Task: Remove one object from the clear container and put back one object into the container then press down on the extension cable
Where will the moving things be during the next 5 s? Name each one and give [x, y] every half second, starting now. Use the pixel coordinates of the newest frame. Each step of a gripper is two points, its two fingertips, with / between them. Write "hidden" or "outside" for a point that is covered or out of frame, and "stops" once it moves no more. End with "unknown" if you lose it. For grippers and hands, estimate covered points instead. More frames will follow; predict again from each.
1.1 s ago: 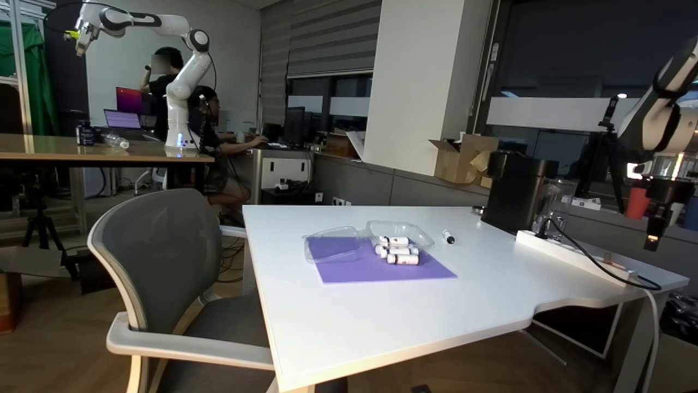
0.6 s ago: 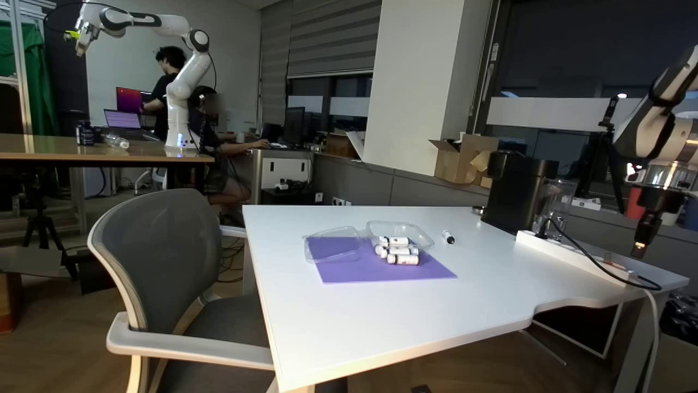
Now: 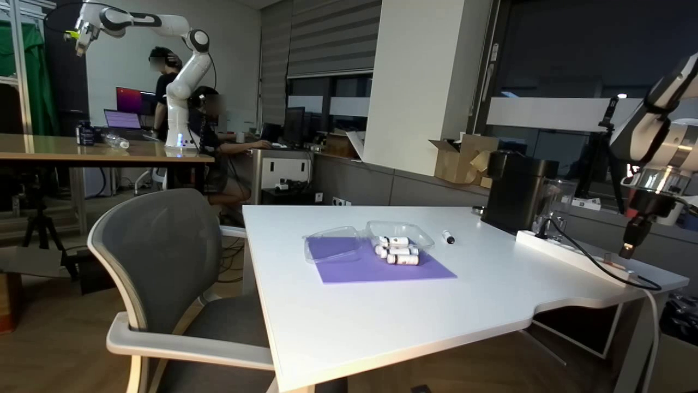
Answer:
gripper: [625, 257]/[625, 257] [621, 260]/[621, 260] [617, 265]/[617, 265] [616, 265]/[616, 265] [614, 263]/[614, 263] [613, 264]/[613, 264] [612, 264]/[612, 264] [611, 262]/[611, 262] [612, 262]/[612, 262] [612, 264]/[612, 264] [598, 251]/[598, 251]

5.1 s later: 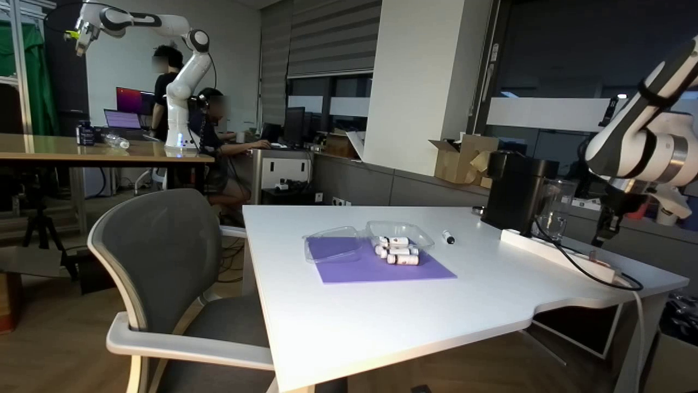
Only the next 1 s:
gripper: [597, 245]/[597, 245] [610, 195]/[610, 197] [661, 169]/[670, 174]

